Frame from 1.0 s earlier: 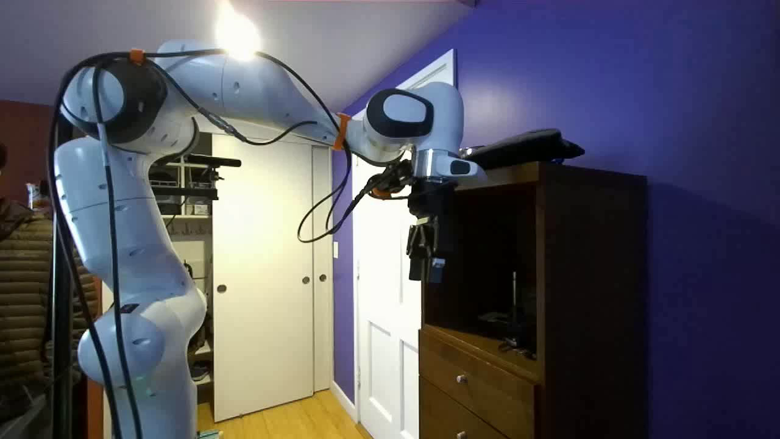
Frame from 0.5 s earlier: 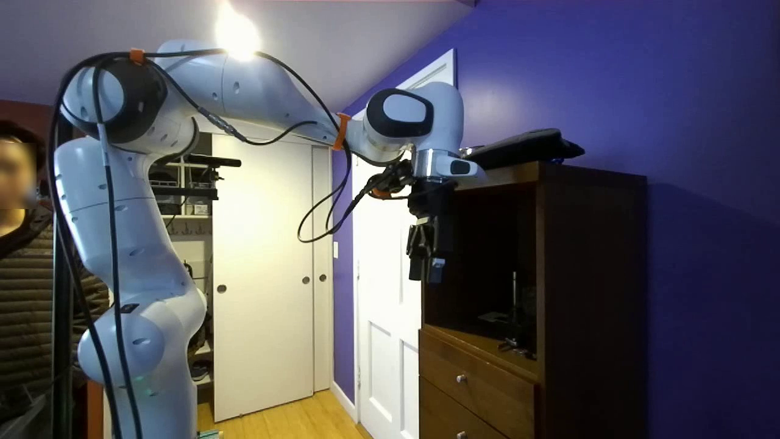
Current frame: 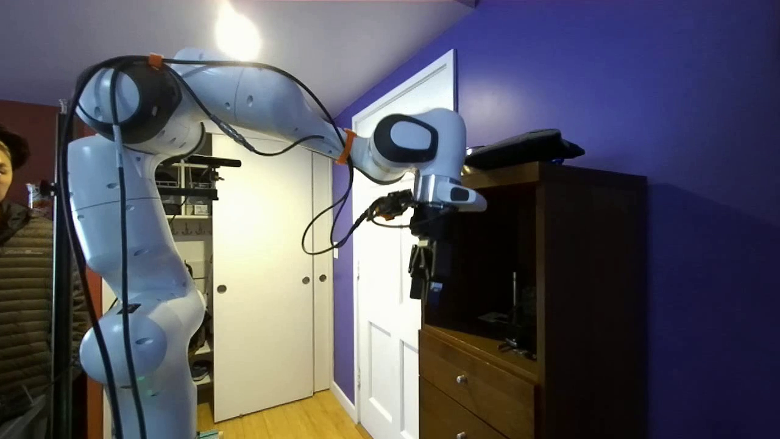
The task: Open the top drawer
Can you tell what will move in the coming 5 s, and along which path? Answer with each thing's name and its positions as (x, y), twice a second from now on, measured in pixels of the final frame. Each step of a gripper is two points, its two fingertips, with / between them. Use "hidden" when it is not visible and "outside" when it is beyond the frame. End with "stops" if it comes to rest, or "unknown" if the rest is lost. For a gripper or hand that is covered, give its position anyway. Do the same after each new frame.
brown wooden drawer: (478, 385) (478, 385) (478, 385) (478, 385) (478, 385) (478, 385) (477, 386) (473, 388) (466, 390) (462, 391) (460, 392)
gripper: (432, 305)/(417, 300) (418, 386)/(408, 365) (415, 393)/(404, 369) (425, 392)/(409, 365) (450, 389)/(428, 369) (469, 386)/(447, 375) (463, 388)/(457, 385) (455, 390)/(451, 388) (442, 394)/(439, 392) (430, 407)/(417, 399) (438, 374)/(416, 355)

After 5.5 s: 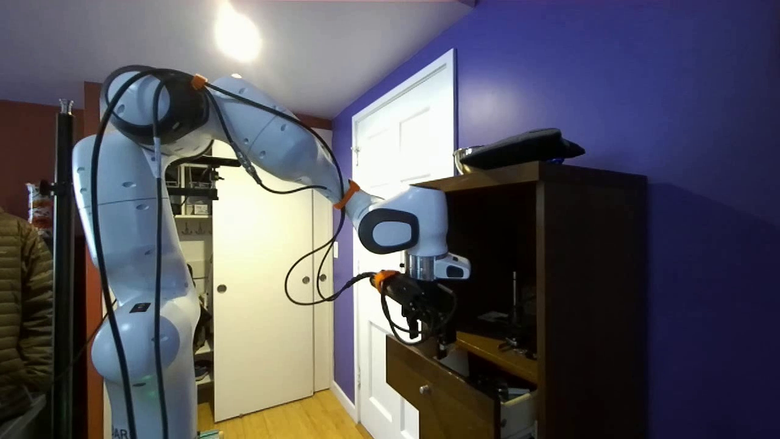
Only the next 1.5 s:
brown wooden drawer: (457, 393) (453, 393) (441, 395) (439, 396)
gripper: (440, 357)/(415, 339) (434, 373)/(410, 357) (422, 377)/(400, 360) (430, 350)/(408, 331)

